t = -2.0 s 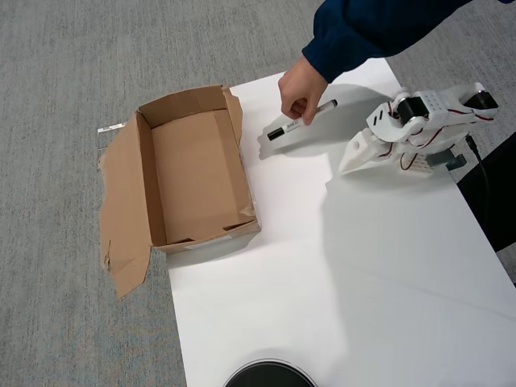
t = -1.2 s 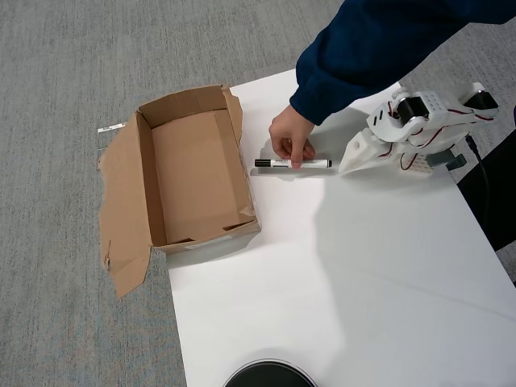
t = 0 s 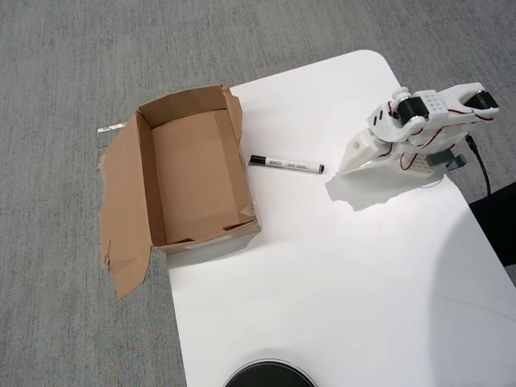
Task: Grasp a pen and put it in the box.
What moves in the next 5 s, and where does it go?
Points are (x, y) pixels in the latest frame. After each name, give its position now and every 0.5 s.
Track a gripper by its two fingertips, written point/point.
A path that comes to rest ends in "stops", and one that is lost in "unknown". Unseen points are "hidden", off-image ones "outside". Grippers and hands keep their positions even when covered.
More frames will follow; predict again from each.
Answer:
gripper: (344, 171)/(344, 171) (344, 171)/(344, 171) (344, 171)/(344, 171) (344, 171)/(344, 171) (344, 171)/(344, 171) (339, 163)/(340, 163) (337, 147)/(337, 147) (316, 119)/(316, 119) (279, 77)/(279, 77) (265, 83)/(265, 83) (288, 145)/(288, 145)

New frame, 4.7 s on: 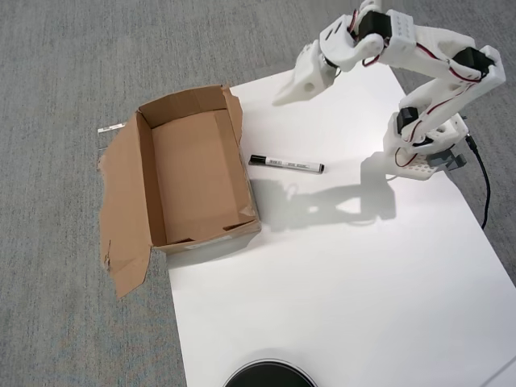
gripper: (271, 103)/(271, 103) (295, 155)/(295, 155) (300, 160)/(300, 160) (303, 165)/(303, 165) (299, 167)/(300, 158) (287, 164)/(289, 155) (290, 163)/(292, 155) (293, 169)/(295, 160) (298, 173)/(299, 164) (299, 173)/(300, 165) (299, 173)/(300, 170)

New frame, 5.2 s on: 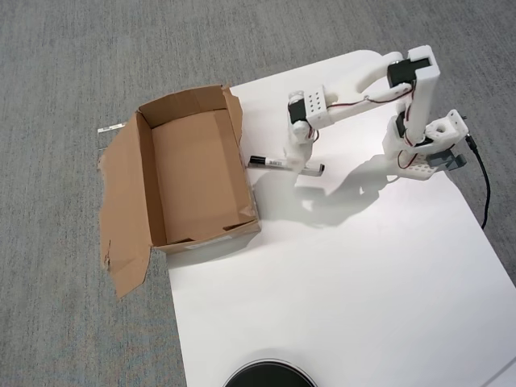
white marker with black cap: (287, 164) (274, 142) (264, 128) (224, 112) (208, 133) (214, 156) (216, 189) (215, 190) (218, 188) stops
gripper: (296, 171)/(297, 168) (280, 154)/(280, 151) (277, 142)/(277, 139) (239, 130)/(240, 127) (208, 148)/(211, 147) (215, 170)/(219, 169) (215, 173)/(228, 168) (206, 146)/(218, 144) (241, 108)/(251, 113) (288, 117)/(297, 125) (311, 146)/(320, 152)

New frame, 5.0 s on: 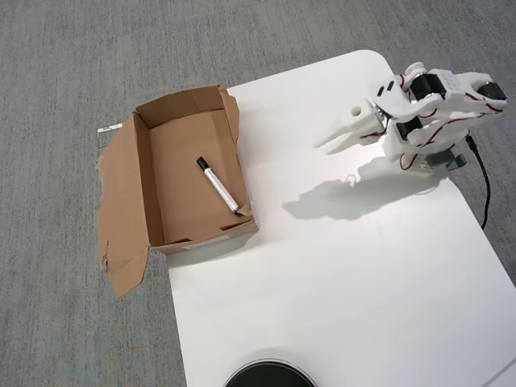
gripper: (311, 146)/(320, 152) (318, 170)/(327, 173) (332, 173)/(339, 174) (343, 173)/(343, 173) stops

